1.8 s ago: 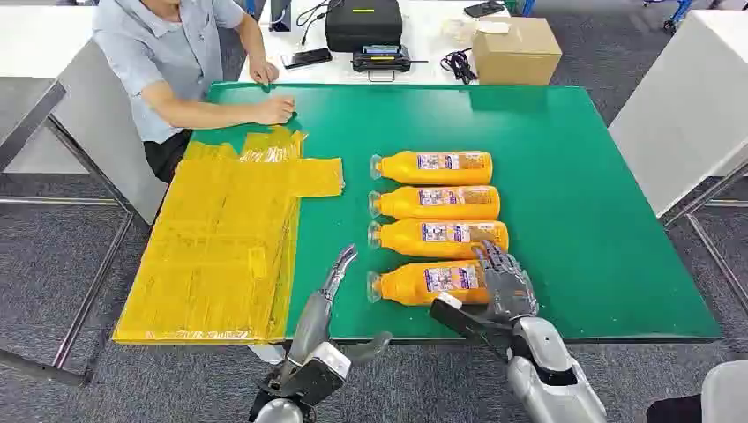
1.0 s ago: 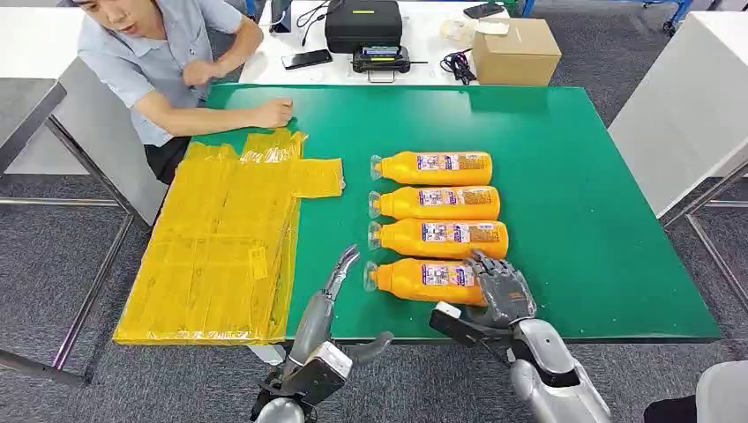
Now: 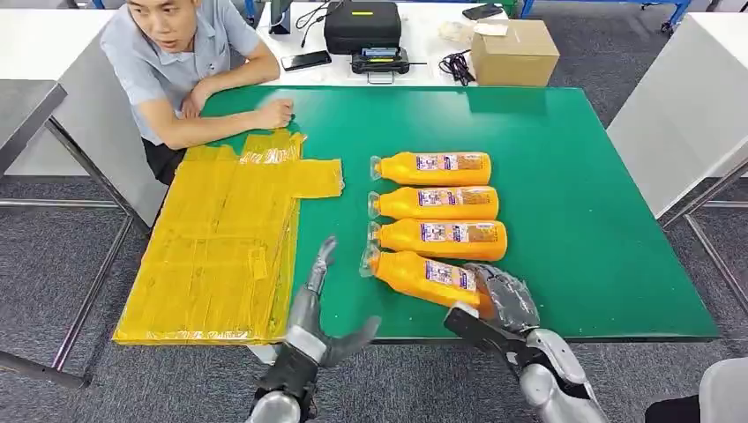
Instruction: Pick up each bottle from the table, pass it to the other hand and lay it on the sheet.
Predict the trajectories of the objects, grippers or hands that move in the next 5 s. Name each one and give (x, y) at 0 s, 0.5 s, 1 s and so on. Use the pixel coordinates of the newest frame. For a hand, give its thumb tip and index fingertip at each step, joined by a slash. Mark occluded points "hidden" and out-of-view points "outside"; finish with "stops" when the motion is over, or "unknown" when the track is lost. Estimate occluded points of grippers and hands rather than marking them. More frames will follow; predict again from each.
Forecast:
orange detergent bottle: (434, 282) (429, 273) (423, 261) (395, 250) (367, 251) (353, 255) (344, 260) (334, 265) (319, 262) (294, 258) (269, 255)
left robot hand: (378, 318)/(333, 237) (345, 302)/(299, 237) (340, 304)/(310, 247) (346, 298)/(324, 249) (344, 287)/(319, 240) (342, 280)/(316, 231) (339, 275)/(316, 224) (337, 270)/(316, 216) (329, 270)/(323, 225) (313, 278)/(315, 228) (297, 286)/(307, 230)
right robot hand: (456, 316)/(465, 265) (451, 310)/(461, 263) (443, 303)/(457, 256) (417, 292)/(429, 241) (396, 292)/(402, 238) (385, 296)/(389, 242) (376, 300)/(379, 247) (367, 305)/(369, 252) (368, 307)/(373, 249) (378, 311)/(393, 245) (389, 316)/(414, 241)

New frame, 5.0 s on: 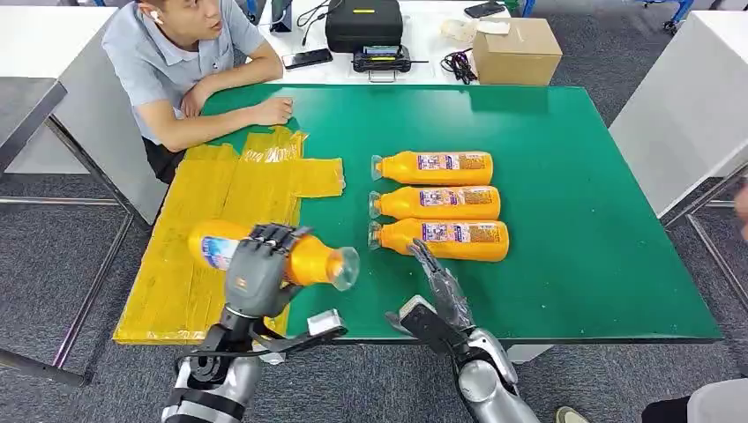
orange detergent bottle: (269, 255) (257, 255) (245, 256) (241, 253) (247, 244) (249, 240) (247, 242) (247, 242) (247, 242) (244, 239) (245, 201)
orange detergent bottle: (442, 238) (442, 238) (442, 238) (442, 238) (442, 238) (442, 238) (442, 238) (444, 240) (450, 262) stops
left robot hand: (297, 286)/(307, 230) (291, 283)/(300, 230) (284, 280)/(292, 230) (280, 275)/(288, 229) (279, 267)/(290, 225) (302, 280)/(313, 232) (345, 307)/(336, 239) (362, 312)/(323, 229) stops
right robot hand: (389, 316)/(414, 241) (389, 316)/(413, 242) (388, 316)/(413, 243) (388, 317)/(412, 245) (387, 318)/(412, 246) (388, 320)/(417, 245) (390, 318)/(429, 244) (411, 303)/(445, 238) (449, 296)/(466, 233) (468, 308)/(479, 246) (472, 303)/(481, 246)
human hand on the left: (288, 101)/(292, 111) (288, 101)/(293, 111) (288, 101)/(293, 112) (289, 102)/(294, 113) (289, 103)/(294, 114) (289, 102)/(294, 112) (319, 135)/(324, 148) (383, 215)/(387, 234) (385, 240)/(389, 265) (297, 230)/(302, 250) (284, 171)/(288, 186)
human hand on the right: (185, 105)/(185, 117) (186, 106)/(186, 118) (186, 107)/(186, 119) (187, 108)/(187, 120) (189, 109)/(189, 121) (184, 108)/(185, 119) (187, 107)/(191, 119) (208, 116)/(212, 130) (207, 125)/(211, 140) (205, 127)/(208, 143) (212, 112)/(210, 124)
second person's hand: (743, 234)/(737, 199) (720, 237)/(709, 197) (697, 241)/(681, 195) (683, 243)/(664, 194) outside outside outside outside outside outside outside

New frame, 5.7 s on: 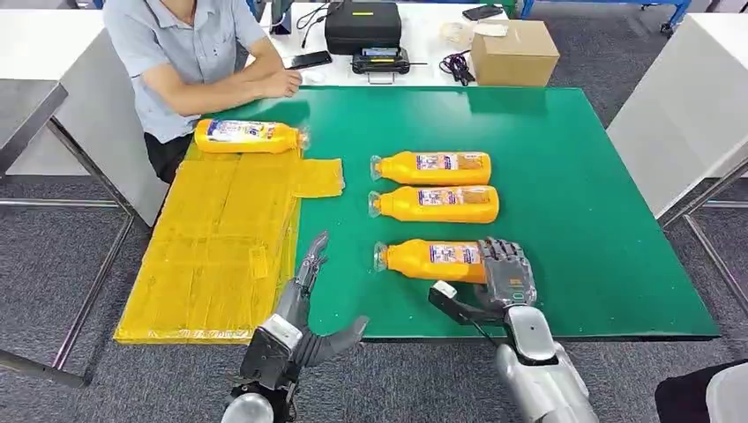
orange detergent bottle: (448, 261) (449, 256) (443, 249) (392, 261) (363, 266) (360, 270) (347, 268) (339, 261) (324, 255) (291, 251) (231, 251)
left robot hand: (367, 318)/(326, 233) (371, 320)/(332, 233) (356, 304)/(312, 228) (349, 298)/(319, 251) (356, 287)/(318, 248) (365, 282)/(331, 226) (367, 275)/(334, 223) (360, 263)/(331, 215) (345, 255)/(316, 219) (309, 290)/(328, 235) (267, 271)/(267, 222)
right robot hand: (473, 290)/(480, 242) (474, 286)/(480, 239) (472, 280)/(479, 236) (423, 299)/(427, 250) (400, 303)/(401, 250) (389, 306)/(389, 258) (372, 305)/(372, 256) (365, 299)/(367, 251) (363, 318)/(380, 245) (372, 324)/(383, 255) (373, 319)/(387, 248)
human hand on the right: (226, 84)/(215, 92) (205, 92)/(193, 100) (194, 96)/(182, 103) stops

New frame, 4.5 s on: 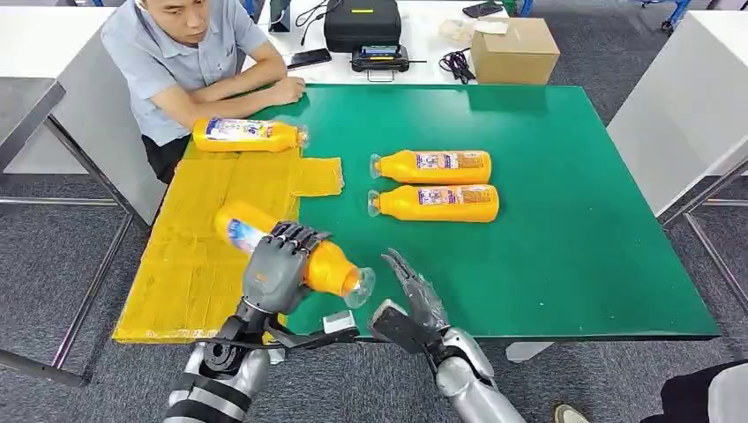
orange detergent bottle: (291, 251) (231, 251) (227, 251) (232, 238) (231, 244) (234, 240) (234, 241) (234, 242) (234, 241) (237, 213) (245, 182)
orange detergent bottle: (437, 203) (437, 203) (437, 203) (437, 203) (437, 203) (441, 209) (454, 226) (467, 242) (473, 250) stops
left robot hand: (309, 290)/(328, 235) (267, 271)/(267, 222) (265, 268)/(266, 218) (271, 259)/(273, 217) (299, 280)/(297, 228) (333, 309)/(331, 243) (352, 320)/(342, 249) (370, 331)/(353, 256) (383, 337)/(363, 259) (387, 341)/(371, 264) (388, 341)/(372, 264)
right robot hand: (372, 324)/(383, 255) (373, 319)/(387, 248) (374, 314)/(392, 247) (378, 313)/(395, 245) (408, 296)/(426, 229) (452, 274)/(474, 210) (462, 268)/(481, 207) (473, 262)/(489, 205) (479, 266)/(483, 217) (482, 270)/(488, 219) (484, 271)/(488, 219)
human hand on the left: (300, 79)/(305, 89) (302, 80)/(306, 89) (302, 81)/(306, 90) (302, 81)/(307, 90) (302, 79)/(306, 89) (317, 97)/(320, 107) (365, 155)/(361, 169) (412, 213)/(402, 230) (345, 214)/(347, 233) (262, 187)/(259, 209) (259, 76)/(262, 88)
human hand on the right: (194, 92)/(182, 99) (194, 93)/(183, 100) (195, 93)/(184, 101) (196, 93)/(184, 101) (195, 93)/(183, 100) (197, 94)/(186, 101) (205, 99)/(197, 108) (214, 103)/(207, 114) (206, 107)/(203, 119) (200, 105)/(196, 118) (213, 95)/(203, 105)
second person's hand: outside (732, 275)/(707, 246) (733, 265)/(712, 239) (743, 259)/(725, 236) outside outside outside outside outside outside outside

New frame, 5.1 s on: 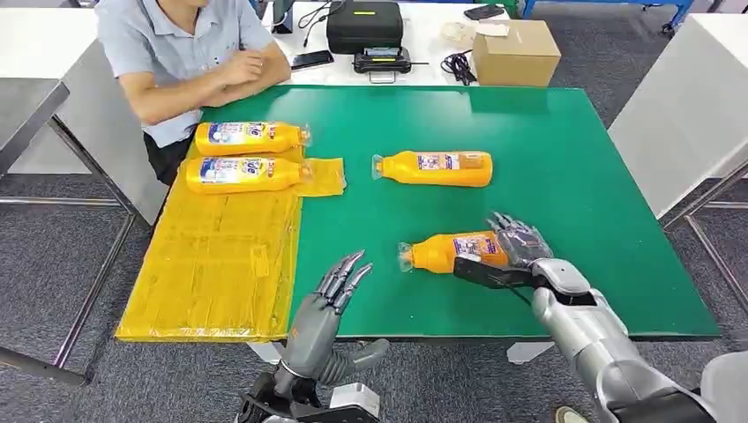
orange detergent bottle: (473, 251) (476, 249) (451, 243) (409, 234) (378, 222) (356, 209) (341, 203) (326, 207) (328, 207) (329, 214) (311, 225)
left robot hand: (388, 341)/(372, 264) (390, 339)/(373, 262) (372, 320)/(344, 255) (349, 293)/(309, 240) (367, 277)/(326, 218) (367, 252)/(329, 201) (359, 232)/(317, 183) (350, 214)/(307, 166) (351, 215)/(320, 171) (354, 219)/(318, 176) (338, 233)/(314, 190)
right robot hand: (484, 271)/(489, 220) (491, 273)/(492, 230) (465, 275)/(466, 228) (422, 274)/(423, 223) (394, 265)/(403, 215) (380, 250)/(388, 198) (367, 246)/(371, 194) (353, 254)/(360, 199) (353, 255)/(361, 198) (356, 257)/(363, 191) (362, 261)/(367, 193)
human hand on the left: (258, 54)/(263, 64) (313, 88)/(318, 97) stops
human hand on the right: (215, 93)/(205, 103) (200, 83)/(193, 85) (201, 88)/(192, 93) (202, 92)/(192, 98) stops

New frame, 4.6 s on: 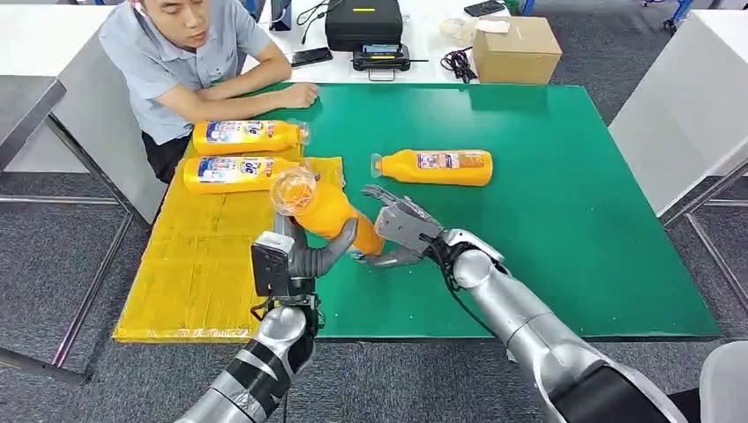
orange detergent bottle: (330, 215) (306, 228) (282, 240) (266, 247) (262, 244) (260, 243) (260, 244) (261, 246) (261, 247) (256, 242) (238, 215)
orange detergent bottle: (434, 168) (434, 168) (434, 168) (434, 168) (434, 168) (435, 168) (437, 169) (440, 169) (458, 241) (471, 251) (471, 251)
left robot hand: (354, 220)/(318, 178) (334, 237)/(313, 193) (314, 254)/(308, 209) (302, 262)/(308, 218) (302, 258)/(314, 217) (305, 261)/(308, 217) (312, 277)/(283, 220) (319, 292)/(259, 223) (333, 305)/(269, 224) (332, 301)/(266, 221) (346, 298)/(283, 214)
right robot hand: (356, 257)/(363, 189) (364, 262)/(368, 194) (371, 266)/(372, 199) (376, 270)/(377, 204) (379, 273)/(380, 207) (408, 274)/(412, 208) (474, 273)/(487, 206) (541, 272)/(561, 204) (566, 271)/(588, 206) (536, 263)/(550, 200) (480, 244)/(478, 189)
human hand on the left: (313, 85)/(318, 95) (313, 85)/(318, 95) (313, 85)/(318, 95) (313, 85)/(318, 95) (313, 85)/(318, 95) (326, 96)/(330, 107) (357, 123)/(361, 139) (389, 150)/(391, 170) (403, 216)/(405, 241) (372, 217)/(381, 234) (250, 197)/(253, 221)
human hand on the right: (200, 92)/(189, 98) (200, 92)/(189, 98) (200, 92)/(189, 98) (200, 92)/(189, 98) (200, 92)/(189, 98) (198, 95)/(190, 102) (195, 102)/(190, 113) (191, 110)/(190, 123) (192, 114)/(190, 128) (194, 113)/(191, 127) (197, 111)/(194, 124)

